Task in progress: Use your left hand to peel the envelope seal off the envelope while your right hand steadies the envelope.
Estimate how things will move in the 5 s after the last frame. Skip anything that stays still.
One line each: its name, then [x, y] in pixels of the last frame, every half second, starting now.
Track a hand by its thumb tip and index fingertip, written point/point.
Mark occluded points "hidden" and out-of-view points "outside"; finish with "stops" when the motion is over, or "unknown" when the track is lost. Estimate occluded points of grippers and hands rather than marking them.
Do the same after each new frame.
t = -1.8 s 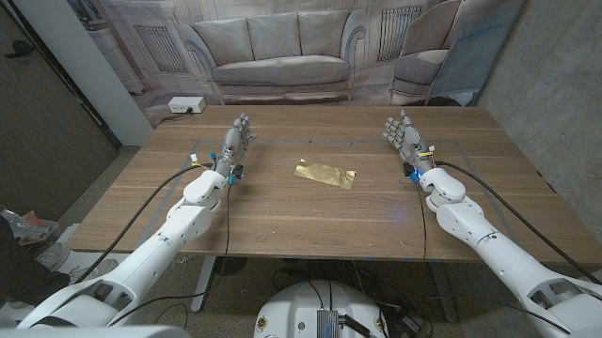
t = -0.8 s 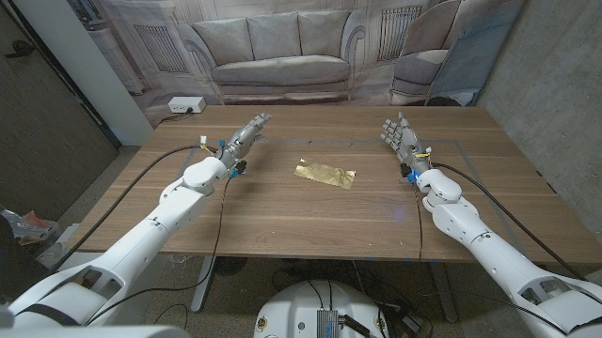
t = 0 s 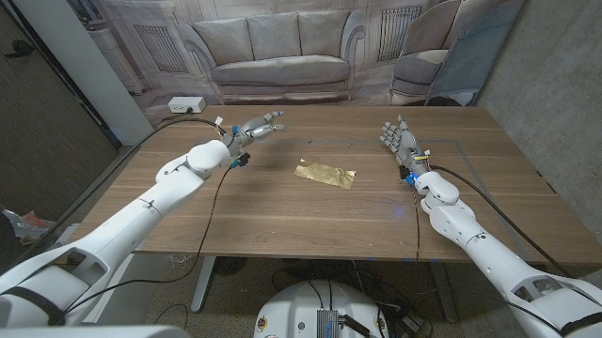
left robot hand: [285, 128]/[283, 114] [293, 133]/[292, 115] [304, 143]/[299, 123] [301, 148]/[300, 130] [299, 153]/[300, 137] [299, 155]/[300, 142] [298, 158]/[300, 147] [299, 161]/[301, 152] [299, 164]/[304, 156] [300, 167]/[307, 160] [301, 169]/[307, 160]

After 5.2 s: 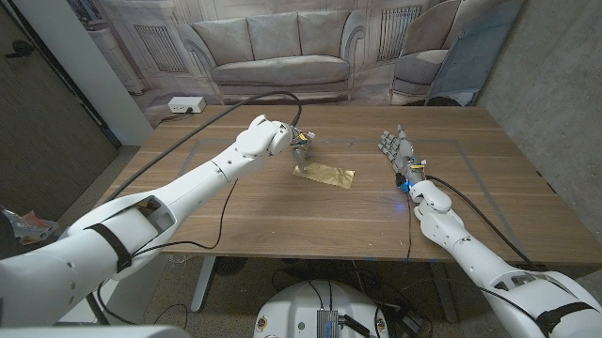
gold foil strip: [324, 174] [320, 171] [320, 171] [320, 170] [319, 169] [320, 167] [318, 166] [316, 160] [319, 153] [323, 144] [328, 139]
left robot hand: [302, 170]/[308, 161] [298, 169]/[306, 160] [298, 168]/[306, 159] [298, 167]/[305, 159] [298, 166]/[304, 159] [298, 164]/[303, 157] [297, 163]/[301, 158] [299, 163]/[301, 158] [303, 157]/[303, 154] [308, 149]/[308, 146] [313, 144]/[312, 141]

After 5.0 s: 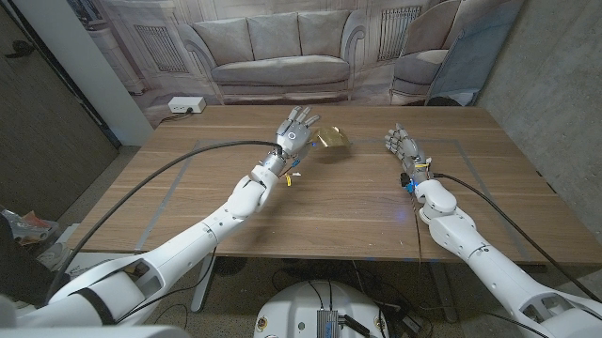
gold foil strip: [328, 139] [335, 134] [342, 131] [344, 132] [346, 134] [353, 136] [360, 141] [364, 144] [366, 145] stops
left robot hand: [313, 144]/[312, 141] [321, 140]/[319, 138] [327, 139]/[325, 136] [329, 140]/[326, 137] [331, 142]/[328, 139] [337, 144]/[334, 140] [342, 147]/[340, 144] [345, 150]/[342, 146] [347, 151]/[344, 147] stops
right robot hand: [398, 124]/[390, 131] [396, 125]/[389, 132] [394, 125]/[386, 135] [392, 127]/[384, 136] [390, 125]/[382, 135] [388, 127]/[383, 138] [389, 130]/[385, 138] [391, 131]/[386, 139] [391, 133]/[388, 140] stops

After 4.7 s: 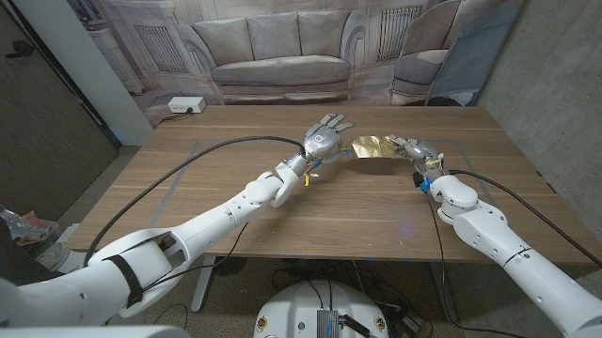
left robot hand: [350, 152]/[346, 148] [349, 153]/[347, 147] [349, 154]/[347, 147] [349, 150]/[346, 141] [349, 146]/[345, 134] [347, 141]/[344, 127] [340, 135]/[343, 123] [346, 133]/[354, 116] [352, 131]/[362, 117] [354, 131]/[361, 120] [354, 131]/[360, 123]
right robot hand: [390, 136]/[390, 142] [388, 137]/[389, 142] [385, 138]/[389, 142] [385, 139]/[388, 142] [385, 139]/[388, 142] [385, 139]/[388, 141] [382, 134]/[385, 137] [378, 132]/[382, 134] [375, 133]/[378, 132] [373, 131]/[376, 130] [373, 128]/[376, 127]

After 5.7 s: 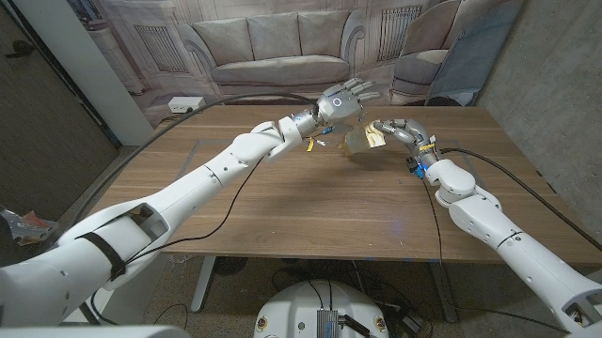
left robot hand: [357, 129]/[360, 122] [358, 128]/[361, 124] [359, 128]/[361, 126] [361, 127]/[363, 125] [362, 127]/[364, 125] [361, 128]/[363, 125] [358, 128]/[360, 125] [354, 128]/[356, 125] [350, 129]/[353, 125] [346, 129]/[349, 125] [343, 129]/[347, 125]

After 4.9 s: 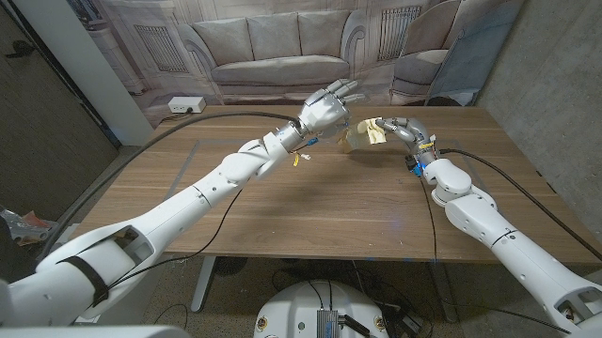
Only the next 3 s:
gold foil strip: [361, 134] [365, 137] [365, 140] [365, 142] [366, 143] [367, 146] [368, 155]
left robot hand: [343, 130]/[347, 126] [342, 125]/[347, 121] [342, 121]/[345, 118] [341, 118]/[343, 116] [338, 116]/[339, 114] [335, 118]/[337, 110] [331, 120]/[335, 106]

